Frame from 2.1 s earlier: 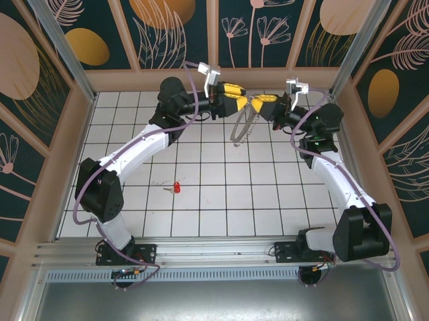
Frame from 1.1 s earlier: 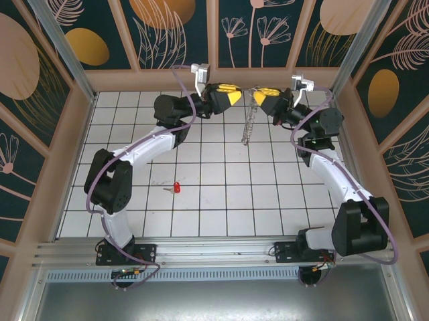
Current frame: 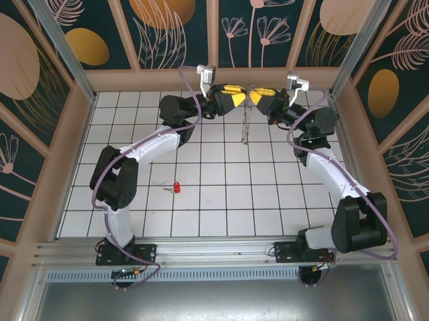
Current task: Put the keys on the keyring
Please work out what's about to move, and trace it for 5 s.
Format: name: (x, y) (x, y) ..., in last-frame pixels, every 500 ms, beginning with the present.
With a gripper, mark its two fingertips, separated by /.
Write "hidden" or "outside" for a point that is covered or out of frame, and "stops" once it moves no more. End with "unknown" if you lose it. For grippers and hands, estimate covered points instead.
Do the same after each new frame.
large metal keyring with small rings: (247, 116) (244, 116) (242, 116) (240, 118) (239, 119) (241, 120) (243, 124) (244, 125) (244, 124) (241, 126) (241, 128)
robot's left gripper: (245, 92)/(244, 96) (244, 91)/(243, 95) (242, 89)/(242, 95) (243, 88)/(242, 93) (242, 90)/(242, 92) (242, 91)/(242, 94) (243, 93)/(243, 93) (248, 95)/(248, 95) (244, 96)/(244, 96) (244, 102)/(244, 102) (244, 103)/(244, 103)
robot's right gripper: (252, 92)/(252, 92) (252, 91)/(252, 91) (252, 91)/(252, 91) (248, 94)/(248, 94) (248, 94)/(248, 94) (248, 94)/(248, 94) (247, 94)/(247, 94) (261, 98)/(265, 92) (257, 110)/(259, 104) (252, 109)/(254, 103) (247, 107)/(248, 103)

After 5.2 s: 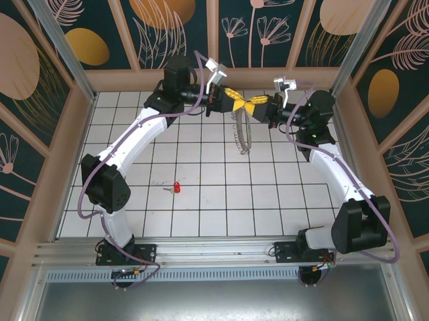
large metal keyring with small rings: (241, 128) (242, 125) (242, 122) (242, 121) (241, 122) (240, 122) (241, 122) (239, 125) (238, 126) (234, 126) (222, 110)
robot's left gripper: (243, 102)/(243, 102) (239, 97)/(240, 103) (232, 93)/(233, 97) (239, 96)/(238, 100) (242, 96)/(240, 100) (244, 96)/(243, 98) (243, 97)/(243, 97) (241, 100)/(241, 100) (235, 106)/(235, 107) (235, 105)/(235, 105) (222, 87)/(222, 87)
robot's right gripper: (245, 105)/(246, 103) (246, 103)/(246, 103) (249, 99)/(249, 99) (248, 96)/(248, 96) (247, 96)/(247, 95) (247, 96)/(247, 96) (247, 96)/(247, 96) (261, 101)/(266, 96) (264, 113)/(270, 111) (264, 115)/(270, 114) (226, 147)/(233, 147)

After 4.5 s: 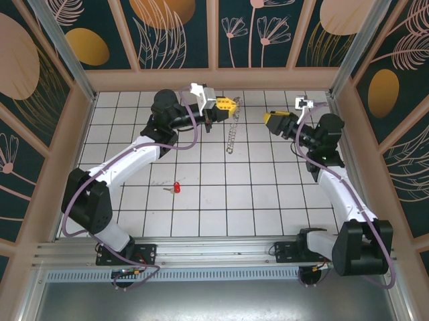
large metal keyring with small rings: (234, 126) (222, 110) (214, 97) (206, 85) (202, 81) (204, 82) (207, 82) (206, 86) (207, 95) (221, 112) (235, 126)
key with red tag: (174, 189) (174, 189) (174, 189) (174, 189) (174, 189) (171, 189) (175, 192) (210, 163) (249, 132) (265, 119) (263, 119)
robot's left gripper: (235, 105)/(235, 105) (223, 88)/(223, 89) (204, 68)/(204, 69) (195, 58)/(195, 58) (197, 59)/(197, 59) (197, 59)/(197, 59) (197, 58)/(197, 58) (198, 59)/(198, 59) (200, 73)/(200, 73) (222, 89)/(222, 89) (234, 106)/(234, 106)
robot's right gripper: (265, 114)/(271, 113) (228, 146)/(235, 145) (190, 171)/(198, 169) (172, 187)/(179, 184) (172, 191)/(179, 188) (170, 193)/(176, 189) (175, 191)/(175, 191) (208, 160)/(208, 160) (254, 126)/(254, 126) (274, 103)/(274, 103) (268, 115)/(268, 115)

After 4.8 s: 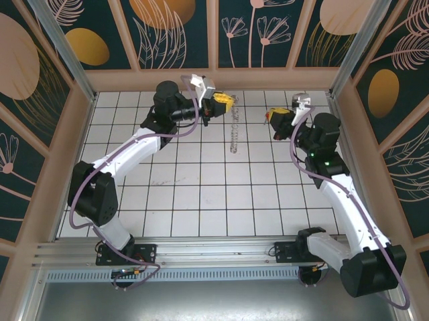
large metal keyring with small rings: (235, 124) (236, 129) (238, 134) (241, 141) (238, 140) (237, 141) (237, 141) (237, 141) (243, 139) (238, 138) (241, 134)
key with red tag: (267, 118) (258, 122) (250, 126) (244, 127) (244, 129) (245, 129) (247, 128) (249, 126) (250, 126) (247, 126) (247, 124)
robot's left gripper: (231, 101)/(231, 101) (237, 113)/(237, 114) (240, 118)/(240, 118) (240, 122)/(240, 123) (240, 123)/(240, 123) (240, 123)/(240, 123) (240, 120)/(240, 120) (241, 120)/(241, 120) (242, 120)/(242, 120) (243, 118)/(243, 118) (243, 114)/(243, 114)
robot's right gripper: (272, 110)/(272, 110) (263, 116)/(263, 116) (255, 118)/(255, 118) (246, 119)/(246, 119) (247, 120)/(247, 120) (247, 120)/(247, 120) (247, 123)/(247, 123) (252, 121)/(252, 121) stops

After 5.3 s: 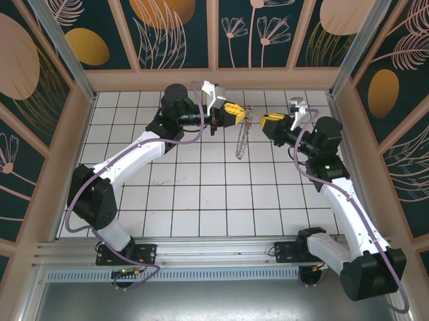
large metal keyring with small rings: (245, 133) (245, 133) (243, 132) (243, 130) (247, 131) (248, 131) (249, 129) (248, 123) (248, 122) (250, 124) (248, 120)
key with red tag: (249, 122) (249, 122) (249, 120) (249, 120) (253, 120) (253, 119) (254, 116) (254, 113) stops
robot's left gripper: (243, 113)/(243, 113) (244, 111)/(244, 111) (246, 110)/(246, 110) (247, 110)/(247, 110) (248, 110)/(248, 110) (250, 109)/(250, 109) (251, 105)/(251, 105) (251, 101)/(251, 101) stops
robot's right gripper: (261, 118)/(264, 117) (257, 116)/(262, 112) (256, 115)/(260, 112) (254, 116)/(254, 115) (257, 122)/(261, 117) (257, 111)/(260, 106) (257, 104)/(259, 100) (257, 101)/(258, 98) (254, 100)/(254, 98) (255, 97)/(255, 97) (255, 97)/(255, 97)

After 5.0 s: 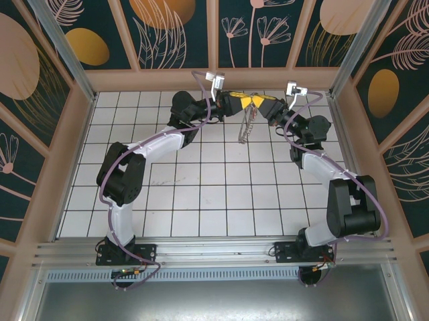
large metal keyring with small rings: (248, 120) (245, 120) (245, 123) (245, 126) (245, 128) (244, 128) (243, 127) (242, 126) (242, 128) (243, 126) (243, 124)
robot's left gripper: (249, 99)/(249, 99) (247, 95)/(248, 97) (235, 90)/(237, 94) (234, 90)/(236, 97) (237, 102)/(238, 107) (239, 101)/(239, 106) (242, 102)/(242, 107) (245, 104)/(245, 108) (245, 106)/(245, 106) (245, 106)/(245, 106) (243, 102)/(243, 102)
robot's right gripper: (255, 97)/(255, 96) (254, 97)/(254, 97) (253, 98)/(253, 98) (251, 102)/(251, 102) (250, 105)/(250, 105) (249, 105)/(249, 105) (249, 104)/(249, 104) (249, 104)/(249, 104) (249, 104)/(249, 104) (254, 103)/(256, 101) (257, 106)/(258, 104)

